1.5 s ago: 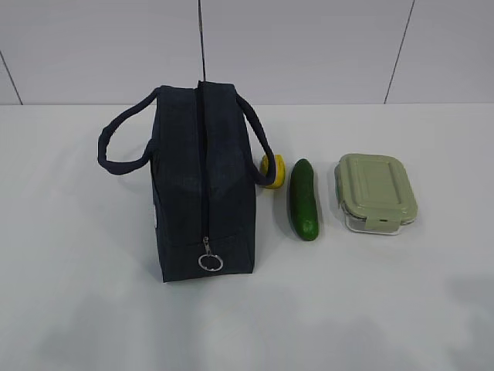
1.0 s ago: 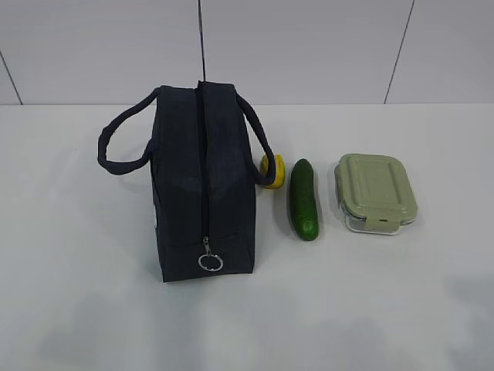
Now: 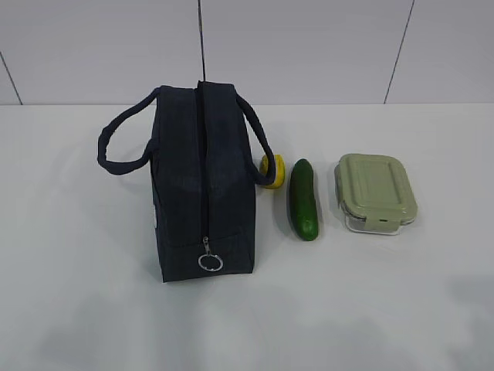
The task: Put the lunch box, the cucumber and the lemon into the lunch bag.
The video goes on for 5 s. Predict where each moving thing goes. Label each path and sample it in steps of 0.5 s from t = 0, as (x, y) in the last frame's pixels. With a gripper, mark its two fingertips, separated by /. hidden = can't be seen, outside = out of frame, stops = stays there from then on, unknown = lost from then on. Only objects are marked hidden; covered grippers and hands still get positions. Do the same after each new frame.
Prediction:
robot's right gripper: outside outside outside outside outside outside (463, 111)/outside (462, 92)/(492, 110) (449, 100)/(473, 119) (470, 91)/(484, 116) (446, 136)/(458, 157)

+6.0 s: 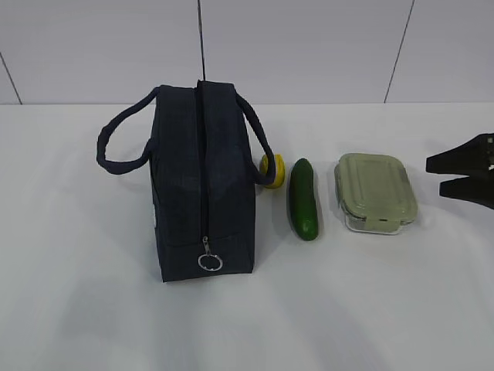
robot's right gripper: (433, 165)/(443, 185) (433, 170)/(444, 188) (433, 172)/(445, 190) (431, 168)/(443, 191) (426, 172)/(437, 194) (421, 172)/(431, 194) (412, 168)/(421, 191) (411, 165)/(420, 189) (401, 171)/(410, 195) (395, 171)/(405, 195) (390, 173)/(400, 196)

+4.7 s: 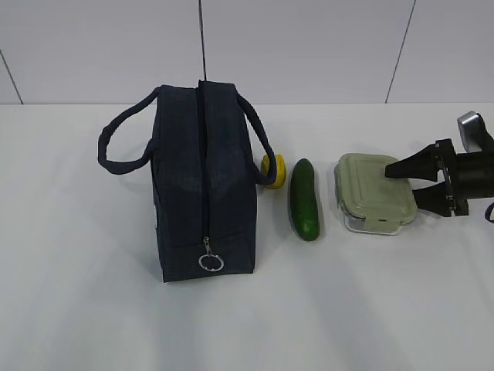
glass lunch box with green lid: (375, 193) (373, 193) (371, 194) (370, 195) (370, 196) (370, 196) (370, 196) (370, 195) (371, 194) (375, 188) (380, 169)
robot's right gripper: (392, 172)/(402, 195) (390, 176)/(400, 197) (391, 182)/(399, 198) (392, 183)/(399, 198) (392, 184)/(399, 198) (392, 184)/(399, 198) (392, 184)/(398, 198) (392, 184)/(399, 199) (392, 184)/(399, 199) (397, 175)/(404, 190) (403, 158)/(410, 172)

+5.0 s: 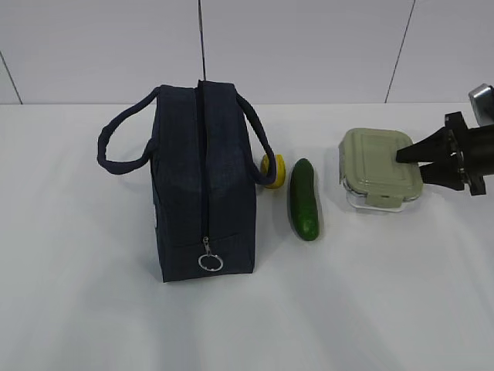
glass lunch box with green lid: (380, 169) (385, 151) (386, 138) (376, 136) (374, 136) (373, 136) (374, 136) (373, 133) (373, 130) (372, 128) (368, 102)
robot's left gripper: outside outside outside (52, 162)/(84, 144) (98, 111)/(127, 89) (154, 152)/(188, 142) (168, 170)/(201, 158) (174, 161)/(203, 148) (181, 146)/(190, 142) (185, 144)/(187, 144) (185, 144)/(187, 144)
robot's right gripper: (403, 158)/(410, 172) (409, 138)/(416, 153) (412, 123)/(419, 139) (396, 122)/(403, 138) (390, 123)/(397, 138) (390, 122)/(397, 138) (390, 123)/(397, 139) (390, 123)/(397, 138) (390, 123)/(397, 138) (390, 115)/(396, 132) (390, 88)/(395, 107)

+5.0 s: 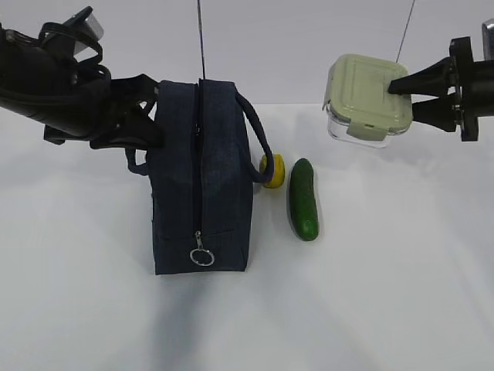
glass lunch box with green lid: (367, 100) (315, 74) (270, 61) (240, 57) (221, 70) (222, 113) (228, 147) (220, 153) (211, 158) (201, 169) (199, 184)
robot's right gripper: (387, 88)/(392, 107) (337, 63)/(340, 85) (295, 47)/(298, 70) (264, 19)/(269, 43) (240, 42)/(248, 64) (238, 93)/(247, 110) (243, 129)/(255, 141) (226, 142)/(240, 150) (203, 148)/(218, 150) (198, 153)/(215, 154) (197, 151)/(212, 149)

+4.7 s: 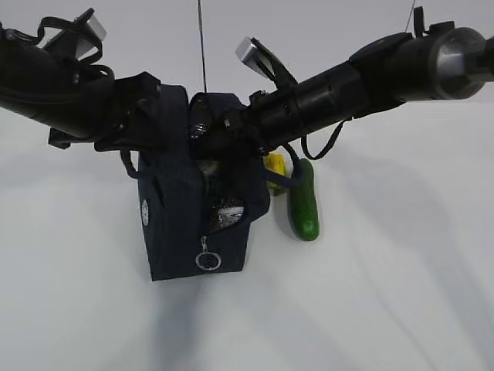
glass lunch box with green lid: (196, 176) (200, 189) (195, 193) hidden hidden hidden hidden hidden hidden hidden hidden
green cucumber: (303, 200) (303, 200) (303, 200) (303, 200) (303, 200) (303, 200) (303, 200) (303, 200) (304, 200) (304, 186) (302, 164)
robot's left gripper: (191, 147)/(192, 146) (184, 152)/(185, 151) (177, 156)/(179, 156) (171, 158)/(173, 158) (170, 159)/(172, 159) (170, 159)/(172, 159) (170, 159)/(172, 159) (170, 159)/(172, 159) (170, 159)/(172, 159) (171, 159)/(172, 159) (179, 155)/(181, 154)
robot's right gripper: (190, 152)/(207, 154) (217, 147)/(232, 143) (254, 127)/(272, 122) (309, 122)/(332, 121) (303, 167)/(327, 169) (293, 169)/(321, 174) (290, 186)/(318, 190) (288, 183)/(316, 189) (290, 186)/(312, 190) (295, 184)/(310, 186) (290, 129)/(306, 132)

